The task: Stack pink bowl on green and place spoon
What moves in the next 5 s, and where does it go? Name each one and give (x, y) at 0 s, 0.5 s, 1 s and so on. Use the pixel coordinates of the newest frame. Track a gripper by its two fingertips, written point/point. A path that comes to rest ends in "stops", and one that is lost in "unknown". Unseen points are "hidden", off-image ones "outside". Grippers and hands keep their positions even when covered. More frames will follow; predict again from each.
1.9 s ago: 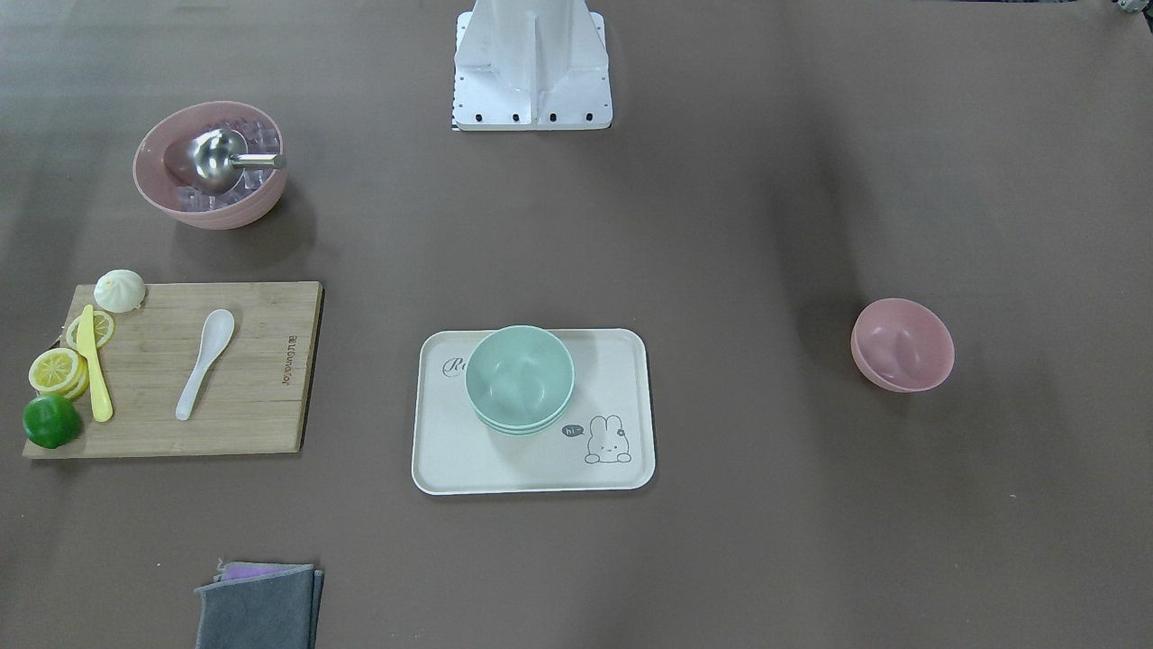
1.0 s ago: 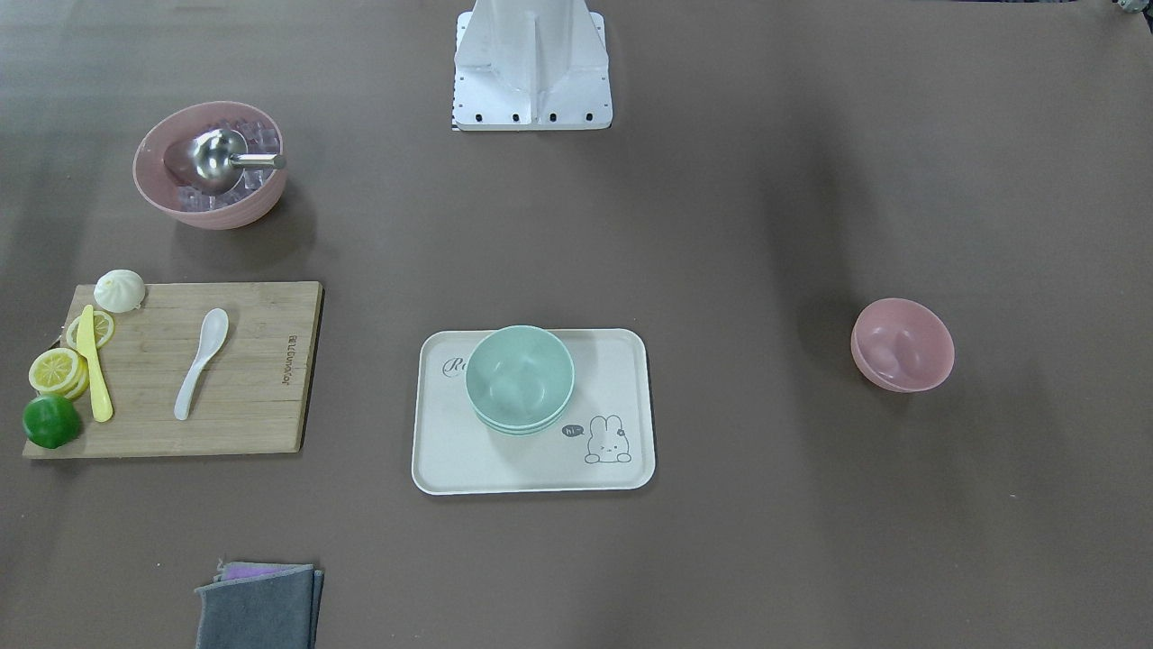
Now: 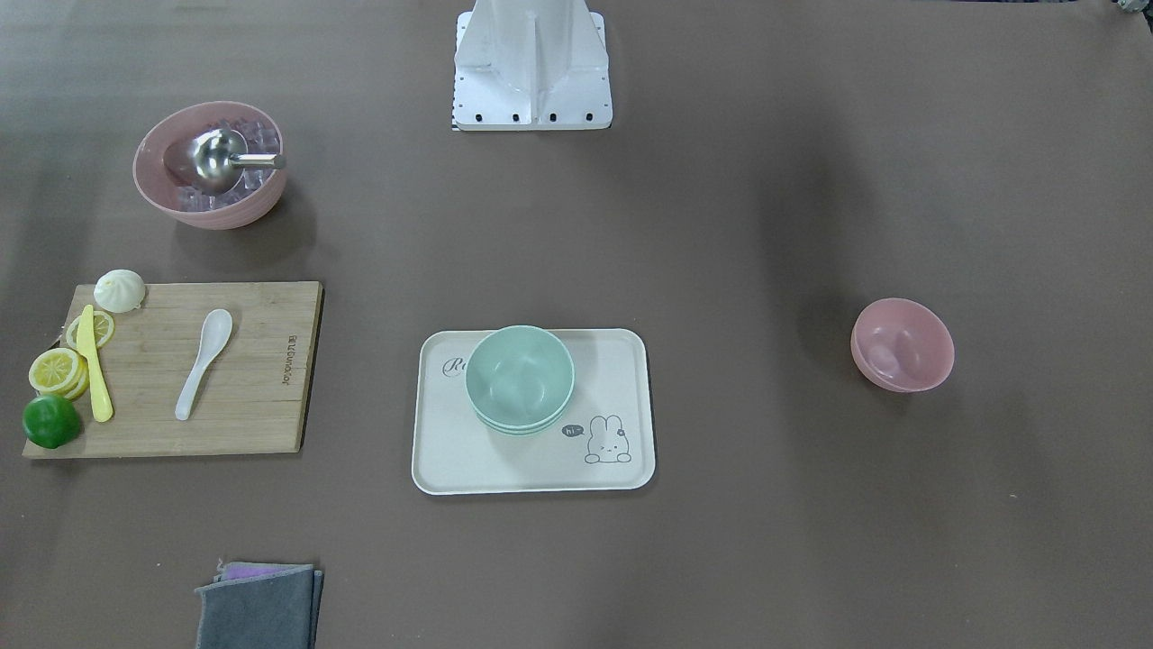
small pink bowl: (903, 346) (903, 346) (903, 346) (903, 346) (903, 346) (903, 346) (903, 346) (903, 346) (891, 345) (853, 343) (724, 343)
robot's left gripper: outside outside outside outside outside/(1121, 311) (1051, 333)/(987, 322) (1000, 352)/(943, 343) (961, 357)/(942, 353) (948, 356)/(940, 354) (911, 356)/(909, 356) (813, 352)/(810, 352)
robot's right gripper: outside outside outside outside outside (54, 294)/outside (70, 295)/outside stops

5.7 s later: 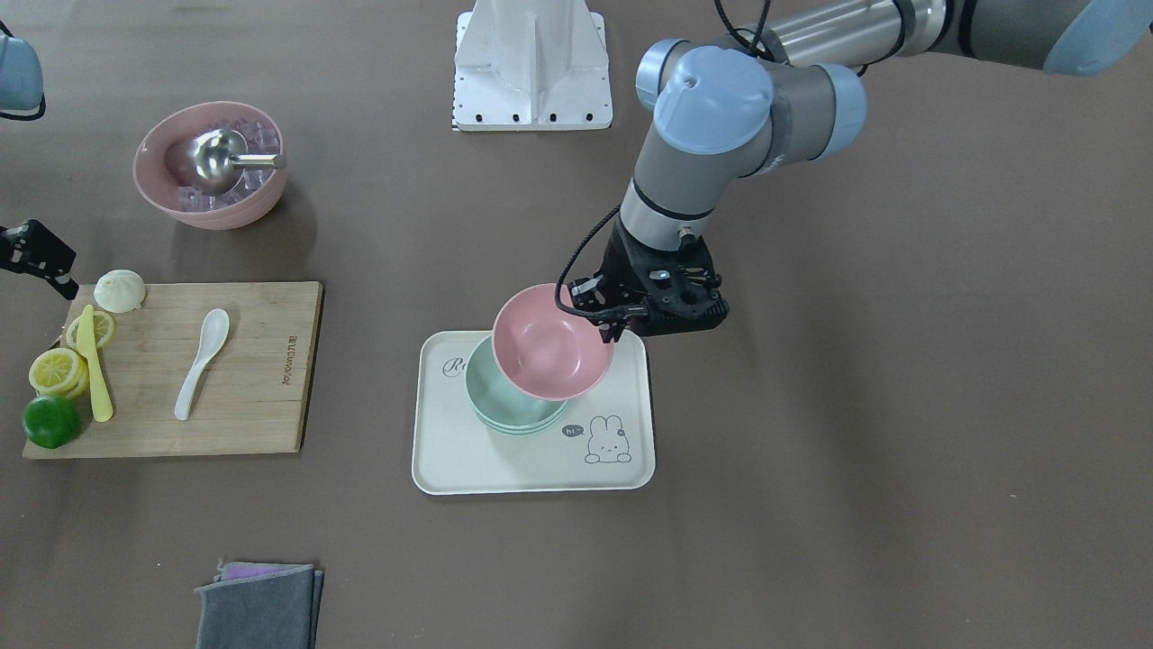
small pink bowl: (551, 343) (539, 350) (527, 357) (521, 363) stops
robot's left gripper: (611, 338)/(609, 338) (593, 355)/(590, 355) (580, 355)/(578, 356) (574, 352)/(572, 353) (578, 359)/(576, 359) (580, 362)/(578, 363) (580, 364)/(578, 364) (580, 365)/(578, 365) (580, 363)/(575, 364) (601, 361)/(553, 367) (726, 328)/(653, 327)
robot's right gripper: (72, 295)/outside (73, 295)/outside (73, 295)/outside (73, 294)/outside (73, 294)/outside (73, 294)/outside (74, 294)/outside (73, 294)/outside (73, 295)/outside (74, 295)/outside (95, 296)/(20, 305)

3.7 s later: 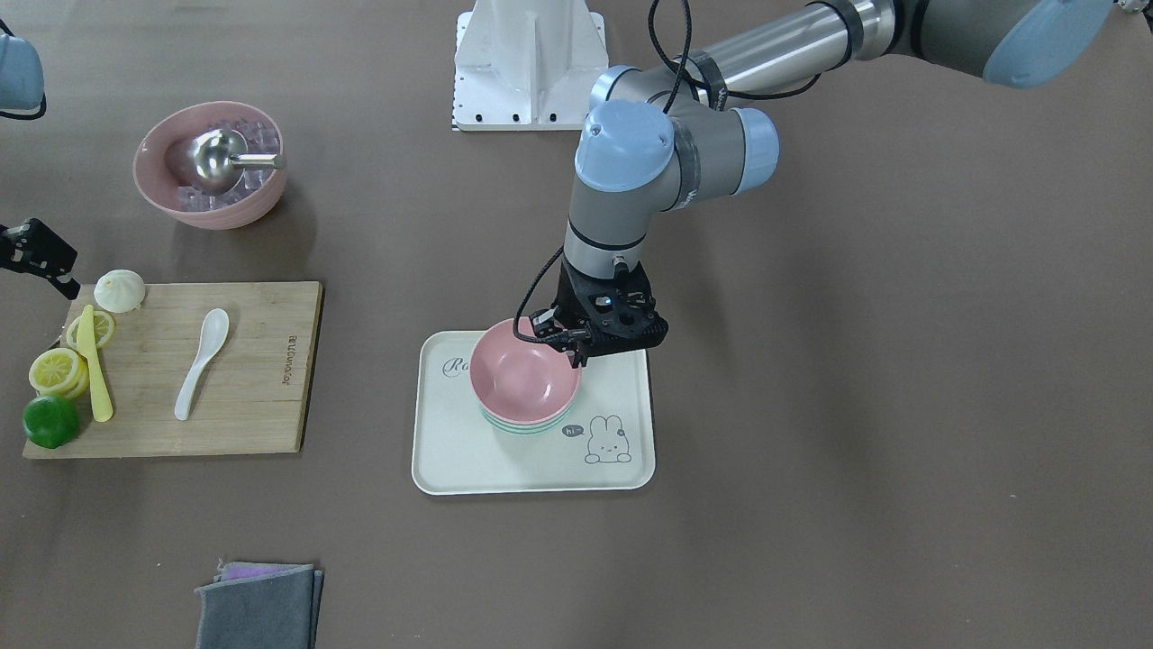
robot's left gripper: (579, 363)/(576, 364) (586, 364)/(570, 367) (634, 349)/(564, 354) (853, 308)/(774, 302) outside/(1137, 284) outside outside stops
robot's right gripper: (73, 294)/outside (73, 295)/outside (77, 295)/(0, 305) (127, 299)/(55, 306) (213, 316)/(146, 315) (222, 337)/(156, 331) (217, 368)/(158, 359) (208, 372)/(172, 366) stops

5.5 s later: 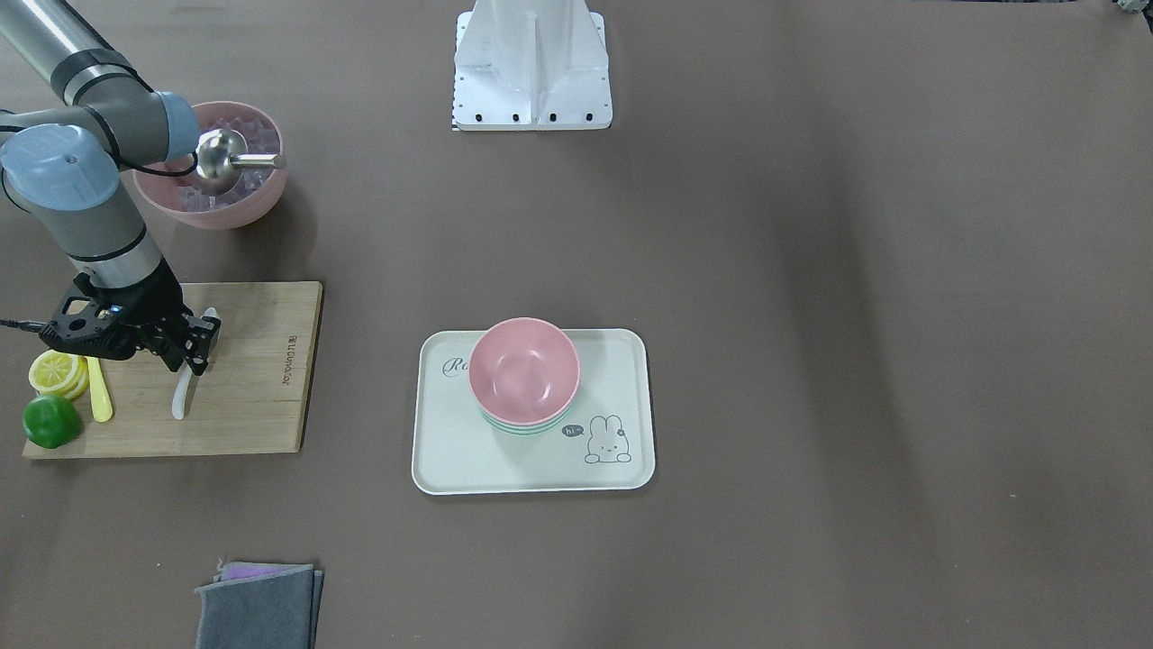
white spoon: (195, 359) (204, 363) (214, 368) (248, 371) (359, 369) (470, 367) (502, 375) (506, 386) (510, 398) stops
robot's right gripper: (202, 373)/(179, 369) (196, 376)/(184, 374) (188, 375)/(183, 374) (265, 375)/(260, 373) (442, 370)/(437, 368) (499, 374)/(494, 371) (506, 378)/(501, 375) (503, 382)/(499, 380) (510, 387)/(487, 376) (529, 396)/(459, 368) (434, 419)/(353, 405)

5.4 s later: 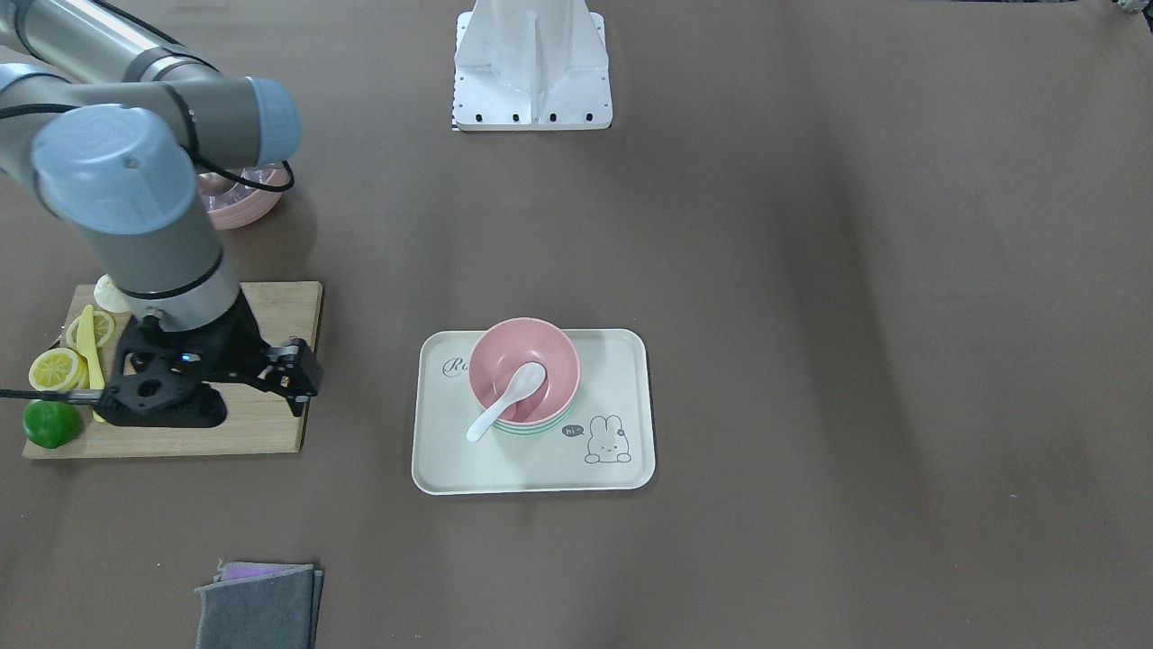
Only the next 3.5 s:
robot's right gripper: (299, 413)/(211, 410) (64, 384)/outside outside outside outside stops

